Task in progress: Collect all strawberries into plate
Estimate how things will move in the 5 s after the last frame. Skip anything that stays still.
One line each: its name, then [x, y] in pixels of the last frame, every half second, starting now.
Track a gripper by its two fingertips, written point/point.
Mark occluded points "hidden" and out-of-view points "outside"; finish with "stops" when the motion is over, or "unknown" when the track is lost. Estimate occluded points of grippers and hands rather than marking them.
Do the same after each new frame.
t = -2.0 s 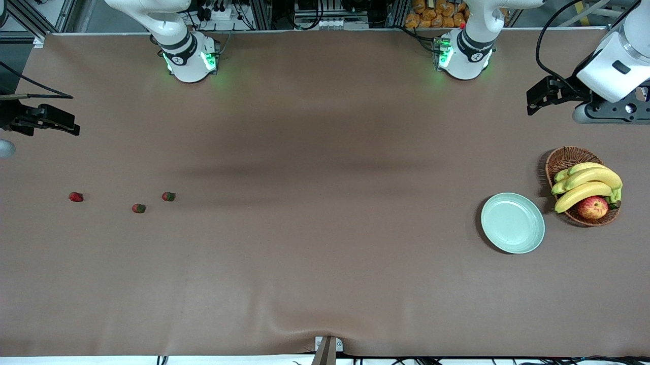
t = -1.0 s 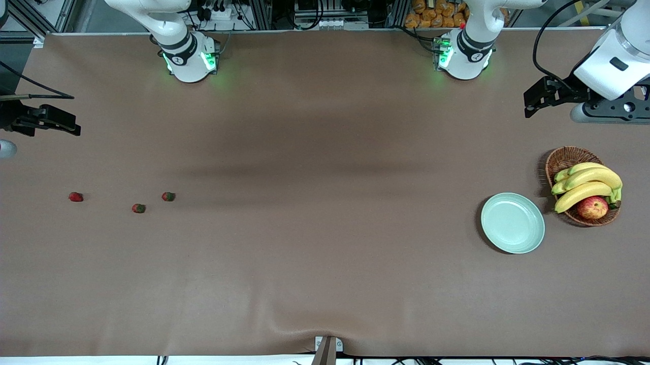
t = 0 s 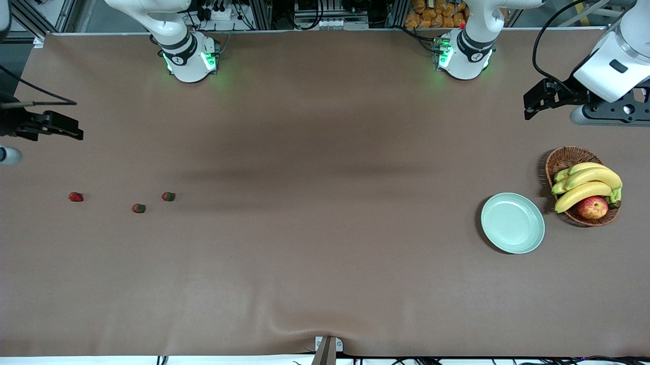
robot's right gripper: [40, 137]/[81, 136] [58, 153]/[92, 154] [77, 184]/[106, 188] [104, 203]/[130, 207] [117, 207]/[142, 209] [128, 206]/[146, 208] [132, 205]/[147, 206] [135, 208]/[143, 209] [153, 228]/[162, 227] [236, 208]/[246, 207] [285, 186]/[294, 184]

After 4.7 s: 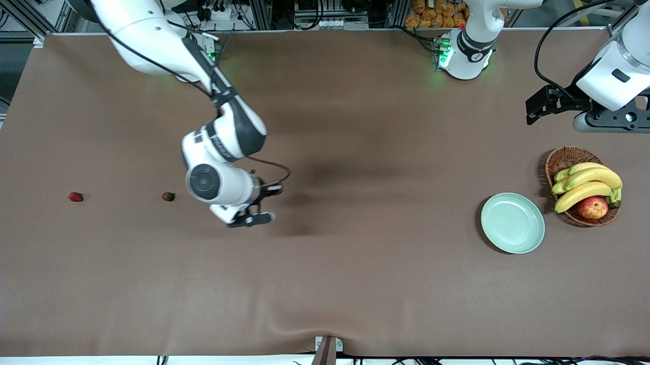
robot's left gripper: [529, 122]/[573, 123] [530, 122]/[574, 123] [531, 124]/[575, 124] [531, 124]/[575, 124] [531, 124]/[575, 124] [531, 125]/[574, 125] [506, 141]/[547, 143] [432, 151]/[468, 157] [349, 174]/[381, 178] [307, 181]/[335, 182] [294, 182]/[321, 183]
robot's right gripper: [267, 192]/[277, 191] [295, 186]/[303, 184] [302, 184]/[310, 182] [292, 189]/[313, 185] [239, 204]/[266, 203] [140, 198]/[168, 199] [73, 186]/[102, 182] [59, 191]/[87, 184] [57, 200]/[85, 192] [56, 203]/[82, 193] [62, 202]/[81, 193]

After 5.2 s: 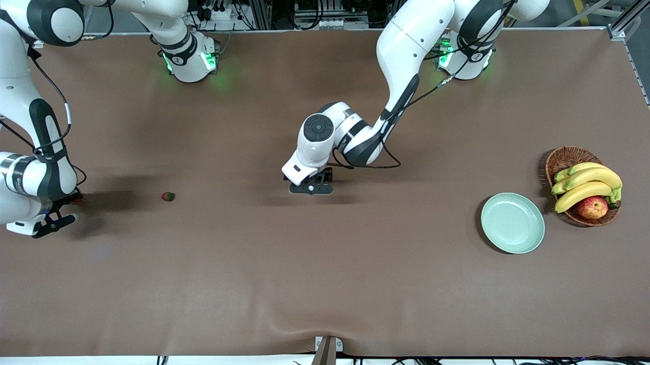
red strawberry: [76, 197] [81, 203] [113, 224] [175, 224] [236, 209] [290, 191] [314, 173] stops
robot's left gripper: [293, 182]/[319, 183] [292, 183]/[317, 184] [299, 184]/[308, 184] [325, 214]/[334, 212] [432, 259]/[440, 253] [467, 258]/[475, 252] [498, 241]/[507, 237] [496, 229]/[504, 225] [500, 226]/[509, 222] [495, 226]/[510, 218] [480, 232]/[506, 221]
robot's right gripper: [66, 200]/[78, 194] [70, 206]/[79, 201] [108, 232]/[118, 228] [174, 226]/[182, 224] [232, 210]/[240, 209] [287, 190]/[296, 190] [308, 171]/[316, 170] [311, 174]/[323, 174] [280, 195]/[305, 197] [207, 205]/[231, 205] [163, 207]/[188, 205]

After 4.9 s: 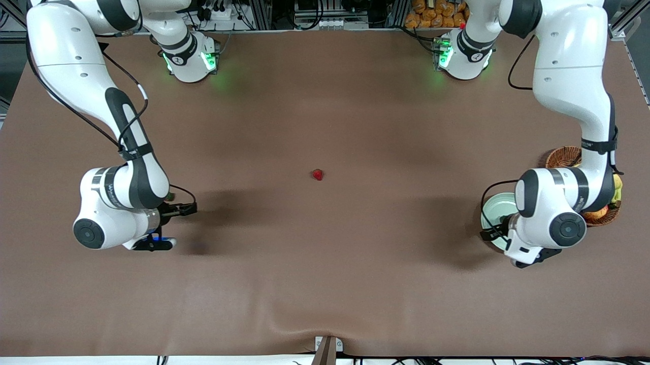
red strawberry with green cap: [169, 197] [169, 197] [169, 197] [169, 197] [169, 198] [180, 204] [204, 202] [213, 200] [233, 199] [272, 192] [312, 179]
robot's left gripper: [486, 232]/[512, 220] [439, 225]/[466, 216] [383, 207]/[410, 200] [328, 177]/[355, 171] [317, 171]/[342, 167] [307, 172]/[332, 168] [305, 176]/[330, 172] [310, 177]/[325, 174] [324, 194]/[333, 191] [377, 230]/[386, 225] [444, 246]/[452, 241]
robot's right gripper: [169, 206]/[195, 205] [153, 209]/[178, 206] [154, 201]/[177, 198] [160, 195]/[173, 194] [160, 198]/[170, 196] [175, 202]/[187, 201] [197, 198]/[208, 199] [208, 195]/[219, 197] [222, 192]/[233, 194] [266, 188]/[276, 191] [307, 171]/[318, 172]

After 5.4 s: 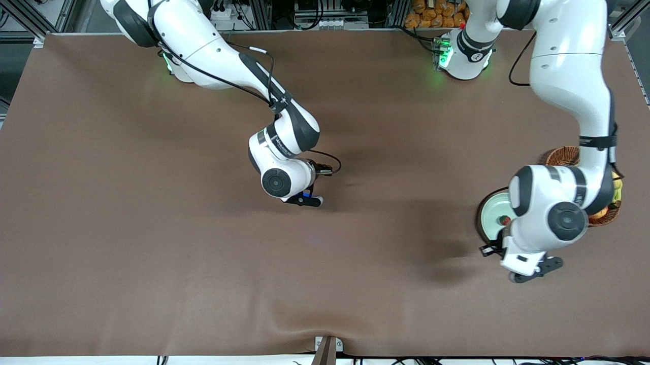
robot's left gripper: [487, 250]/[496, 246] [530, 245]/[539, 241] [514, 226]/[523, 222] [503, 237]/[532, 230] [403, 215]/[431, 209] [322, 180]/[349, 175] [305, 171]/[331, 168] [303, 175]/[328, 172] [308, 175]/[324, 174] [318, 177]/[328, 175] [415, 223]/[423, 217]
robot's right gripper: [313, 165]/[324, 166] [317, 166]/[327, 167] [310, 169]/[334, 171] [293, 187]/[318, 192] [249, 185]/[281, 186] [151, 159]/[187, 166] [64, 140]/[103, 141] [14, 133]/[56, 133] [14, 121]/[57, 121] [8, 110]/[52, 110] [13, 109]/[57, 109]

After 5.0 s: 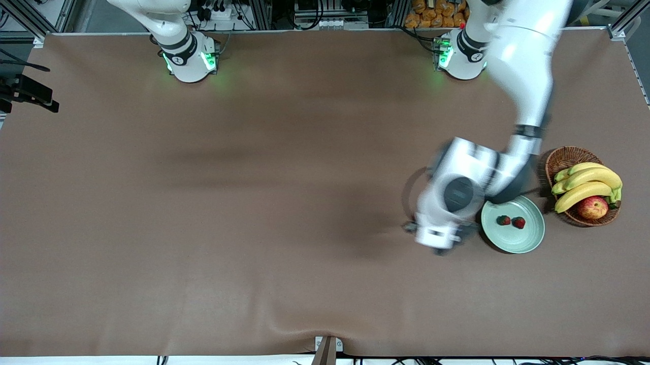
robot's left gripper: [420, 224]/[429, 218] [487, 227]/[495, 220] [493, 223]/[501, 216] [492, 228]/[508, 214] [504, 233]/[528, 212] [497, 209]/[528, 193] [517, 159]/[556, 152] [530, 123]/[572, 124] [532, 119]/[576, 122] [529, 129]/[572, 132] [529, 131]/[572, 132]
robot's right gripper: [13, 109]/[57, 108] [17, 106]/[61, 104] [26, 98]/[67, 97] [21, 97]/[64, 97] [23, 97]/[65, 97] [21, 97]/[64, 97] stops

